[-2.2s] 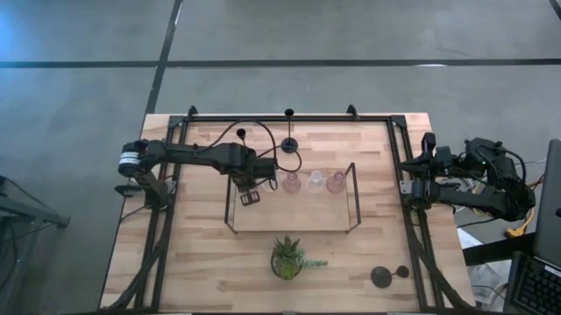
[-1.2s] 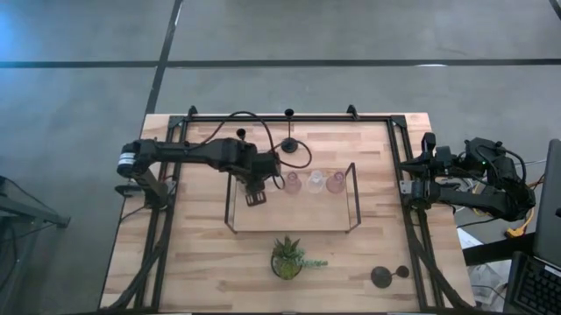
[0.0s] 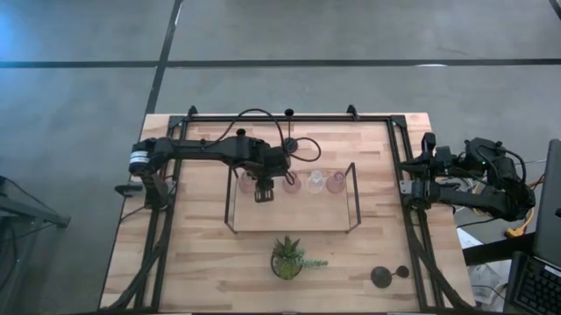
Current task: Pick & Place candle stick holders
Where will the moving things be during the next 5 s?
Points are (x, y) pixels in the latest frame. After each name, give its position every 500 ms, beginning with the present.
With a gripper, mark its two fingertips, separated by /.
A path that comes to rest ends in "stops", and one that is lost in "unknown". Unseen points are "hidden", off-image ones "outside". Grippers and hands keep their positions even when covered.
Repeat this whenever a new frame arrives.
robot's left gripper: (271, 175)/(272, 183) (271, 176)/(271, 185) (272, 178)/(272, 186) (272, 175)/(272, 183) (267, 161)/(269, 170) (246, 136)/(253, 144) (271, 123)/(277, 130) (275, 114)/(279, 122) (272, 118)/(275, 125) (279, 120)/(282, 127) (290, 117)/(293, 125)

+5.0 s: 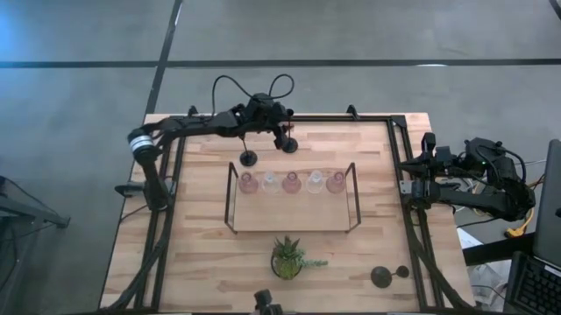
tall black candlestick holder: (289, 134) (289, 120) (289, 107) (280, 139) (280, 162) (280, 185) (286, 200) (301, 202) (295, 197) stops
robot's left gripper: (290, 117)/(293, 125) (294, 117)/(294, 117) (294, 94)/(294, 95) (284, 128)/(284, 129) (288, 169)/(288, 170) (278, 184)/(278, 186) (299, 203)/(299, 204) (310, 193)/(310, 193) (305, 189)/(305, 189) (299, 186)/(299, 187) (301, 190)/(301, 191)

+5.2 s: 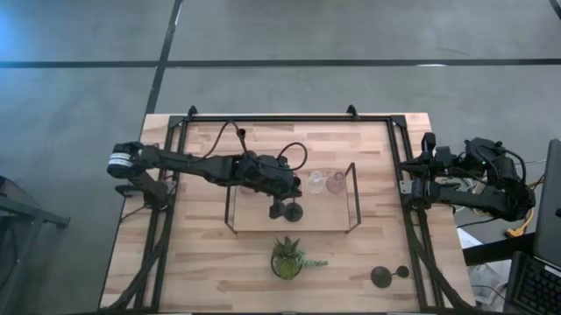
robot's left gripper: (302, 192)/(302, 193) (302, 195)/(302, 196) (301, 194)/(301, 197) (302, 189)/(303, 200) (304, 181)/(304, 197) (293, 163)/(296, 181) (272, 139)/(279, 156) (233, 126)/(245, 137) (228, 113)/(237, 122) (224, 118)/(230, 124) (227, 133)/(232, 142)

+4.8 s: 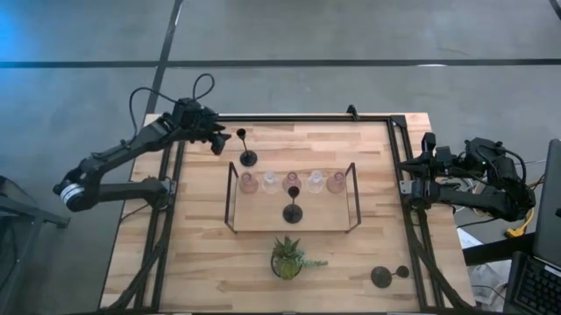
short black candlestick holder: (246, 150) (246, 150) (246, 150) (246, 146) (245, 128) (250, 125) (259, 158) (269, 178) (273, 191) stops
robot's left gripper: (225, 126)/(231, 134) (233, 135)/(237, 144) (244, 136)/(247, 145) (250, 137)/(250, 138) (248, 116)/(248, 116) (253, 113)/(253, 114) (264, 147)/(264, 148) (283, 172)/(283, 173) (280, 182)/(280, 183) (280, 186)/(280, 187) (281, 188)/(281, 189)

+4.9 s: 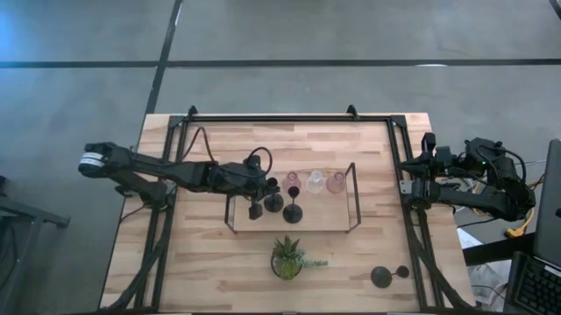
robot's left gripper: (280, 187)/(280, 188) (283, 186)/(283, 187) (286, 186)/(286, 187) (286, 185)/(286, 186) (286, 184)/(286, 186) (285, 179)/(287, 191) (282, 175)/(285, 190) (274, 174)/(277, 189) (250, 166)/(252, 182) (219, 164)/(220, 179) (213, 171)/(214, 176)

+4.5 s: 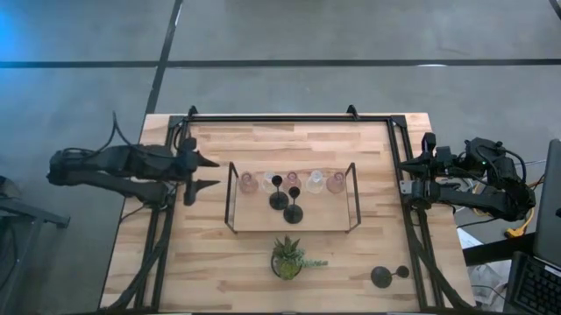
robot's left gripper: (219, 164)/(220, 179) (213, 171)/(214, 176) (213, 177)/(213, 178) (218, 185)/(218, 185) (219, 193)/(219, 194) stops
robot's right gripper: (396, 166)/(396, 166) (396, 166)/(396, 166) (396, 166)/(396, 166) (396, 166)/(396, 166) (396, 166)/(396, 166) (396, 166)/(396, 166) (409, 164)/(409, 164) (372, 168)/(372, 168) (361, 202)/(361, 202) (378, 231)/(378, 231) (388, 252)/(388, 252)

